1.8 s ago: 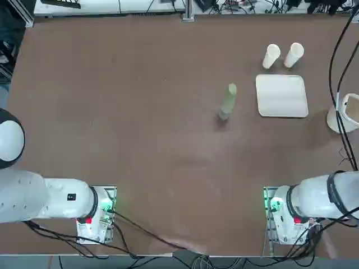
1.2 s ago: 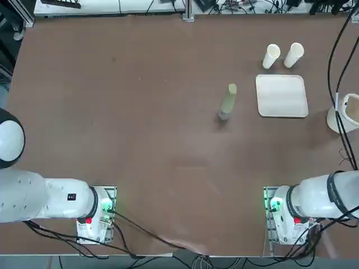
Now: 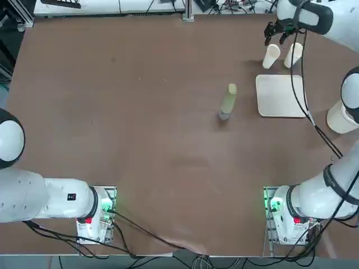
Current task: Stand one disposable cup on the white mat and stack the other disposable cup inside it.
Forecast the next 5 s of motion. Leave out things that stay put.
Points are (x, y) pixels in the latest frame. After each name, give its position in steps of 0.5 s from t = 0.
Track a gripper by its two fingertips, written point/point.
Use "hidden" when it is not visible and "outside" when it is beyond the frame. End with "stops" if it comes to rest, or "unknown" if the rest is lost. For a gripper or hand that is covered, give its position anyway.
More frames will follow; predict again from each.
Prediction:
white disposable cup: (271, 56) (271, 56) (271, 56) (271, 56) (281, 53) (286, 68) (285, 86) (286, 89) stops
right gripper: (266, 45)/(281, 44) (266, 51)/(278, 48) (266, 56)/(275, 53) (265, 61)/(271, 57) (274, 56)/(281, 52) (280, 71)/(286, 67) (279, 89)/(285, 85) (279, 92)/(286, 88) (277, 91)/(289, 87) (284, 77)/(300, 74) (293, 55)/(310, 52)

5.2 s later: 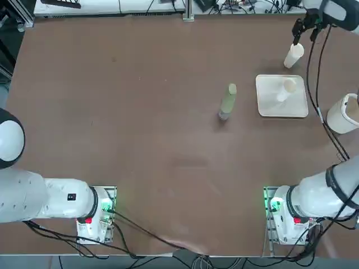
white disposable cup: (294, 55) (294, 55) (294, 55) (294, 54) (295, 52) (296, 49) (307, 45) (309, 54) (304, 66) (297, 78) (295, 81)
right gripper: (295, 45)/(312, 41) (283, 48)/(298, 45) (282, 50)/(296, 47) (285, 52)/(297, 49) (287, 50)/(297, 47) (290, 48)/(297, 45) (301, 43)/(307, 40) (302, 51)/(309, 48) (297, 63)/(304, 60) (290, 75)/(297, 71) (288, 77)/(295, 75)

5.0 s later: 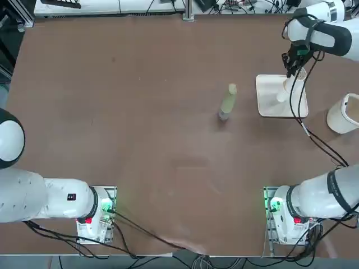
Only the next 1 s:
white disposable cup: (295, 81) (289, 87) (287, 89)
right gripper: (288, 77)/(295, 75) (286, 72)/(298, 70) (293, 52)/(310, 50)

